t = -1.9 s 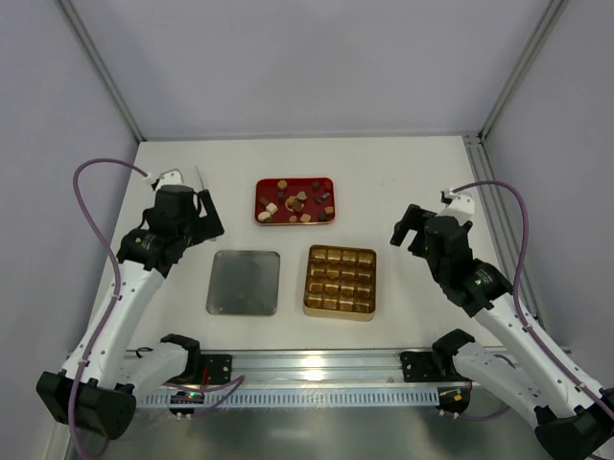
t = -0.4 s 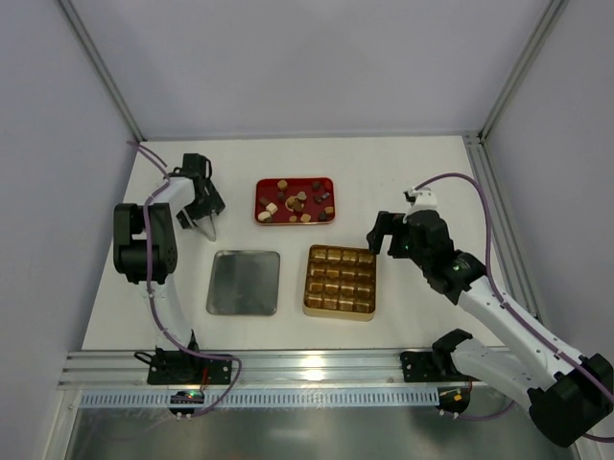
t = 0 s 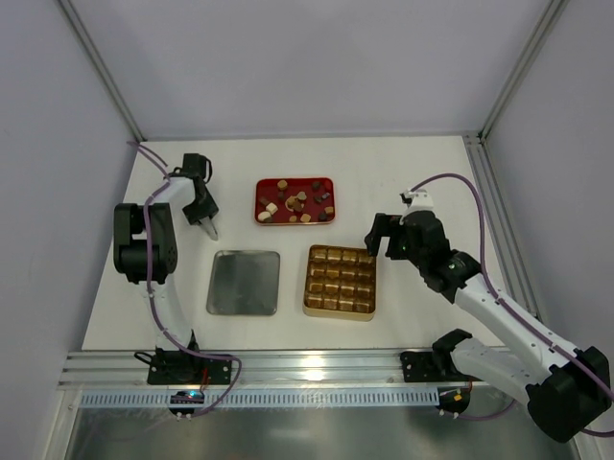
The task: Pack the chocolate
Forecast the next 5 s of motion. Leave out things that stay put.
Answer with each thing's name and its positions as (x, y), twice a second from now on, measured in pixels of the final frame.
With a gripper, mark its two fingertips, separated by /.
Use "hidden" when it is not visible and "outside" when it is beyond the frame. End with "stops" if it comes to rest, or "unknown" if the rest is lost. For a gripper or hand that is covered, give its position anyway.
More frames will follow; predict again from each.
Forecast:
metal tongs: (203, 204) (201, 198) (199, 186) (221, 191) (244, 196) (267, 201) (271, 200) (273, 202) (273, 203) (273, 200) (288, 219)
brown chocolate piece: (281, 195) (281, 195) (281, 195) (281, 195) (281, 195) (281, 195) hidden hidden hidden hidden (311, 203)
robot's left gripper: (199, 223)/(210, 218) (196, 219)/(205, 215) (194, 210)/(203, 207) (204, 211)/(214, 209) (236, 217)/(248, 216) (259, 211)/(270, 210) (266, 210)/(277, 210) (268, 211)/(277, 211) (268, 212)/(275, 212) (268, 209)/(275, 209) (278, 221)/(286, 222)

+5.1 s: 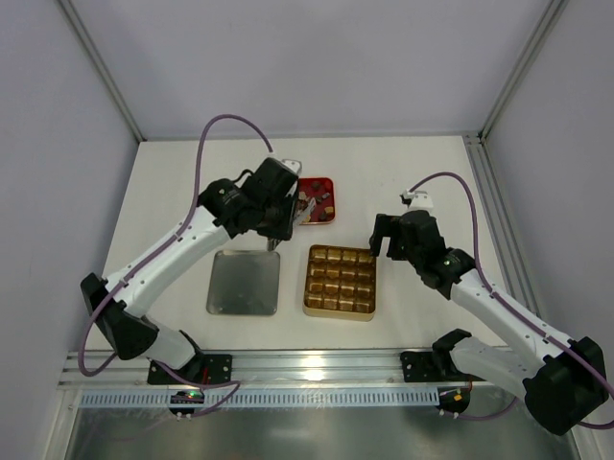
metal tongs: (293, 224) (293, 261) (294, 265) (295, 265) (300, 258) (303, 247) (289, 214) (291, 212) (293, 211) (293, 207) (298, 213)
brown chocolate piece: (311, 203) (314, 243) (315, 251) (317, 256) stops
robot's left gripper: (283, 232)/(290, 234) (283, 269)/(291, 272) (285, 274)/(293, 277) (288, 275)/(295, 277) (287, 275)/(297, 278) (290, 255)/(301, 258) (273, 225)/(286, 227) (283, 220)/(294, 222) (287, 221)/(295, 223) (287, 217)/(295, 219) (287, 212)/(295, 214)

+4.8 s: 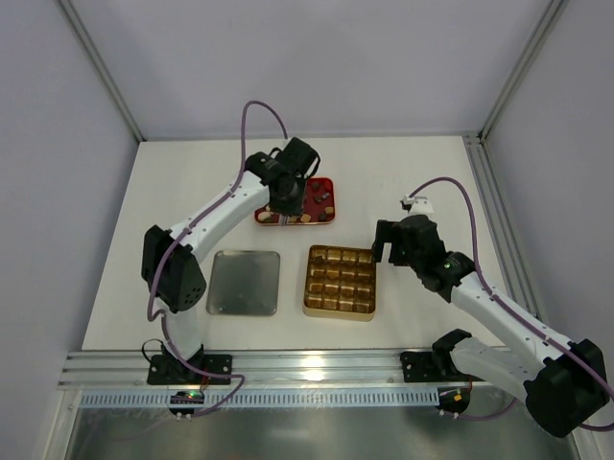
metal tongs: (293, 204) (306, 228) (311, 249) (313, 260) (315, 263) (314, 249) (294, 217) (282, 202) stops
brown square chocolate: hidden (330, 221) (331, 234) (334, 247) (335, 254) stops
robot's left gripper: (287, 214)/(294, 215) (297, 226)/(305, 228) (300, 260)/(308, 263) (303, 272)/(310, 275) (304, 270)/(313, 274) (302, 265)/(312, 269) (275, 209)/(285, 211) (270, 210)/(280, 213) (275, 212)/(284, 214) stops

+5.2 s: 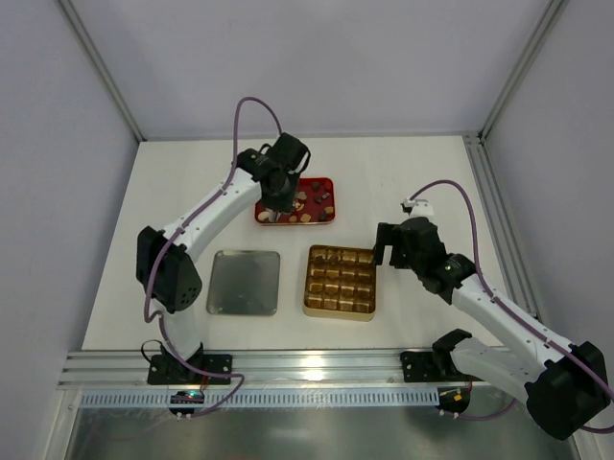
metal tongs: (286, 200) (317, 219) (334, 259) (331, 265) (332, 265) (315, 226) (290, 195) (293, 195) stops
caramel-coloured chocolate: hidden (338, 202) (356, 245) (351, 255) stops
robot's left gripper: (279, 210)/(286, 212) (307, 227)/(315, 230) (325, 266)/(332, 269) (322, 272)/(329, 276) (321, 270)/(331, 275) (302, 233)/(313, 236) (281, 204)/(293, 206) (282, 204)/(295, 207) (285, 208)/(296, 211) stops
robot's right gripper: (374, 250)/(408, 251) (377, 249)/(411, 251) (384, 243)/(419, 246) (385, 243)/(420, 246) (385, 243)/(420, 246) (382, 244)/(417, 247) (379, 246)/(414, 248) stops

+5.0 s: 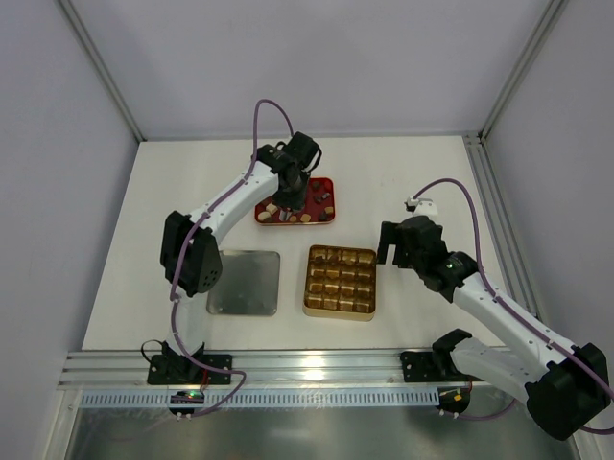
metal tongs: (295, 198) (295, 198) (293, 196) (293, 195) (293, 195) (292, 195) (299, 204) (314, 224) (331, 249) (342, 264) (345, 268)
tan chocolate piece: hidden hidden hidden hidden hidden hidden hidden (333, 210) (353, 235) (365, 251) (365, 258)
robot's left gripper: (287, 209)/(295, 211) (286, 210)/(295, 212) (284, 208)/(295, 211) (284, 209)/(294, 212) (285, 210)/(293, 212) (285, 208)/(293, 210) (289, 210)/(297, 212) (302, 227)/(310, 230) (319, 255)/(327, 259) (335, 274)/(343, 278) (335, 275)/(344, 280)
robot's right gripper: (380, 249)/(414, 252) (380, 249)/(414, 252) (379, 251)/(413, 253) (379, 251)/(413, 253) (380, 251)/(414, 254) (380, 252)/(414, 254) (379, 252)/(413, 254) (379, 250)/(412, 252) (388, 242)/(422, 247) stops

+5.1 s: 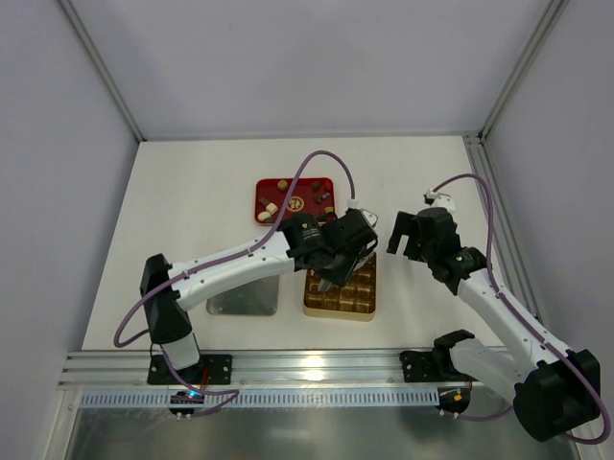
metal tongs: (345, 268) (347, 259) (323, 227) (289, 188) (285, 187) (282, 186) (280, 186) (279, 188) (278, 195) (285, 215) (302, 241)
round tan chocolate: (282, 184) (282, 184) hidden hidden hidden hidden hidden hidden hidden (300, 201) (322, 223)
robot's left gripper: (335, 275)/(344, 280) (334, 274)/(344, 280) (302, 214)/(315, 217) (274, 199)/(287, 201) (270, 197)/(282, 198) (271, 197)/(282, 198) (273, 197)/(281, 198) (274, 204)/(282, 205) (270, 203)/(278, 204) (279, 219)/(288, 221) (290, 256)/(298, 258)

